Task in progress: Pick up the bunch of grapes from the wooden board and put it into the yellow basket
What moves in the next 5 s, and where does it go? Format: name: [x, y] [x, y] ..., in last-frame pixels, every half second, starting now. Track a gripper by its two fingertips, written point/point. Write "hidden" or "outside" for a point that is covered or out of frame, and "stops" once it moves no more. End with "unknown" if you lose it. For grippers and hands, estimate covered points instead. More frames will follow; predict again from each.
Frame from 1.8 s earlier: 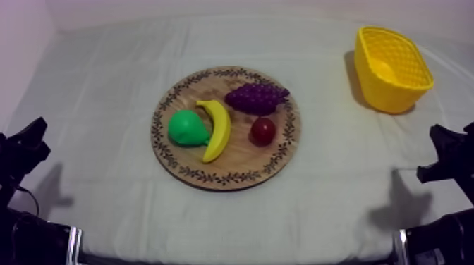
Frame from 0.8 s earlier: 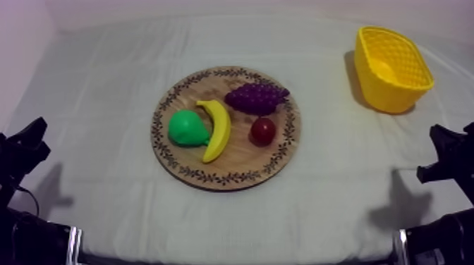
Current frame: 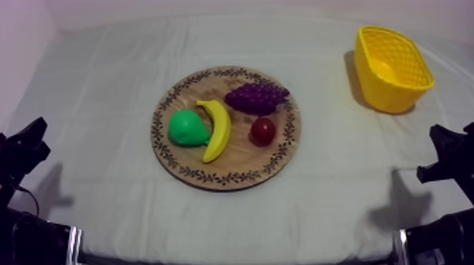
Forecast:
robot's right gripper: [438, 135]/[438, 135] [438, 135]/[438, 135] [438, 135]/[438, 135] [438, 135]/[438, 135] [438, 135]/[438, 135] [437, 132]/[437, 131] [441, 104]/[441, 104] [432, 65]/[432, 65] [415, 32]/[415, 32] [390, 16]/[390, 16] [368, 8]/[368, 8]

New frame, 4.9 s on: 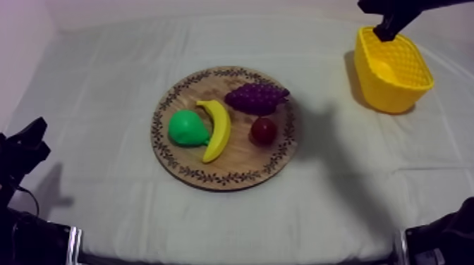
robot's right gripper: [371, 9]/[372, 9] [353, 12]/[353, 12] [330, 5]/[330, 5] [305, 5]/[305, 5] [281, 22]/[283, 17] [274, 34]/[279, 20] [268, 42]/[279, 14] [258, 56]/[273, 18] [254, 75]/[267, 38] [255, 98]/[266, 63] [254, 107]/[264, 74]

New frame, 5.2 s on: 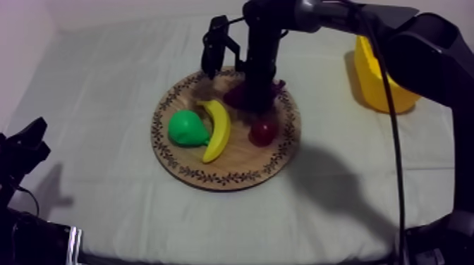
purple bunch of grapes: [253, 95] [253, 86] [253, 77] [270, 39] [307, 10] [360, 3] [392, 11] [391, 35] [389, 58] [389, 74] [392, 79]
robot's right gripper: [256, 107]/[265, 77] [258, 105]/[265, 82] [258, 93]/[266, 69] [270, 59]/[282, 35] [301, 25]/[318, 4] outside outside [394, 32]/[419, 30] [386, 56]/[410, 53] [381, 61]/[412, 56] [398, 49]/[420, 47]

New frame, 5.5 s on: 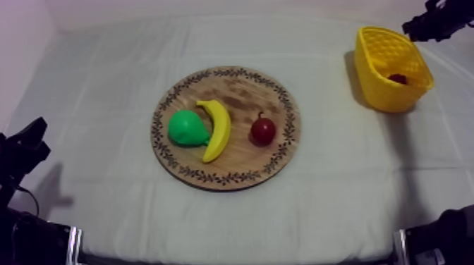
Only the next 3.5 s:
robot's right gripper: [414, 39]/[433, 36] [420, 53]/[437, 50] [422, 78]/[436, 75] [424, 107]/[430, 105] [421, 131]/[421, 131] [433, 133]/[433, 133] [437, 139]/[437, 138] [437, 139]/[437, 138]

